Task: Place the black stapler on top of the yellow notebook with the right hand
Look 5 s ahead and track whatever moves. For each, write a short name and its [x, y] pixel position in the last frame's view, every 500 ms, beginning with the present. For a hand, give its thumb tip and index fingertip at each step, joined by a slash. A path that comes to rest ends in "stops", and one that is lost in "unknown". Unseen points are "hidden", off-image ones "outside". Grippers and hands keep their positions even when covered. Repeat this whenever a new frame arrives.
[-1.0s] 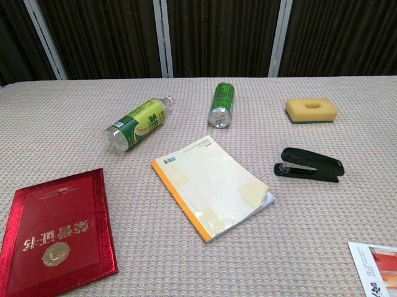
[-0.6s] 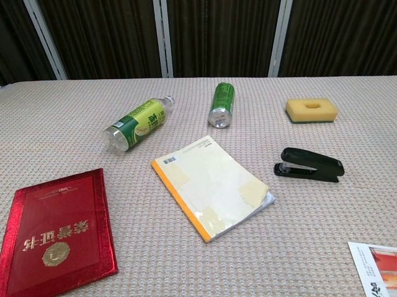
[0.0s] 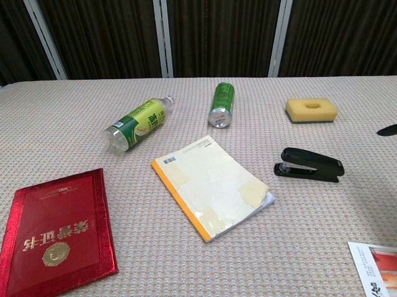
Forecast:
black stapler: [310, 165] [310, 165] [310, 165] [310, 165] [308, 163] [307, 151] [304, 142] [238, 173] [213, 178] stops
right robot hand: [396, 198]/[377, 133] [345, 195]/[322, 140] [332, 179]/[314, 135] [319, 179]/[312, 148] [311, 174]/[310, 153] [309, 162]/[311, 141] [306, 155]/[310, 130] [243, 185]/[246, 162] [216, 190]/[220, 167] [211, 190]/[208, 162] [276, 170]/[264, 113]

